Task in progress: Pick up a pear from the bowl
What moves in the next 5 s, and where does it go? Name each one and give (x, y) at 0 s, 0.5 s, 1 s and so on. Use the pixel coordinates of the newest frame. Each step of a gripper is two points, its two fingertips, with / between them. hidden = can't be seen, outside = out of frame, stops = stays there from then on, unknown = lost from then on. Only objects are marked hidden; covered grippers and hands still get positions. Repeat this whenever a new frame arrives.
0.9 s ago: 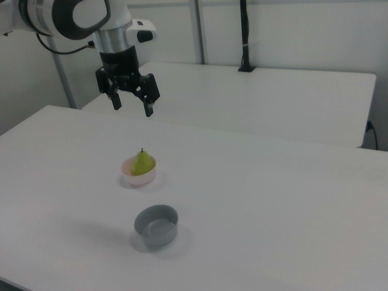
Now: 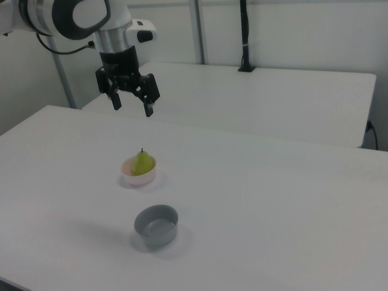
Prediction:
green pear: (142, 165) (142, 165) (142, 165) (142, 165) (142, 165) (142, 165) (141, 159) (140, 153) (150, 154) (179, 167) (208, 179)
gripper: (150, 114)/(121, 108) (152, 117)/(121, 114) (153, 125)/(123, 125) (153, 142)/(128, 139) (153, 156)/(129, 154) (154, 162)/(131, 162) (152, 164)/(134, 164) (151, 160)/(133, 160) (153, 144)/(134, 144) (190, 146)/(170, 145) (229, 172)/(207, 170)

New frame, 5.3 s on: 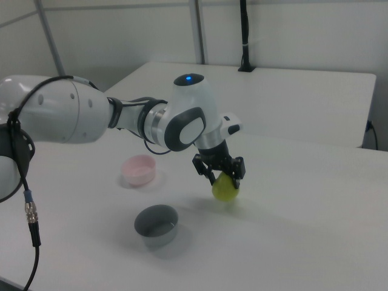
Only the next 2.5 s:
green pear: (225, 186) (225, 189) (225, 192) stops
gripper: (237, 186)/(216, 183) (238, 191)/(217, 189) (238, 191)/(217, 188) (241, 189)/(214, 186) (235, 168)/(207, 166) (183, 134)/(155, 130)

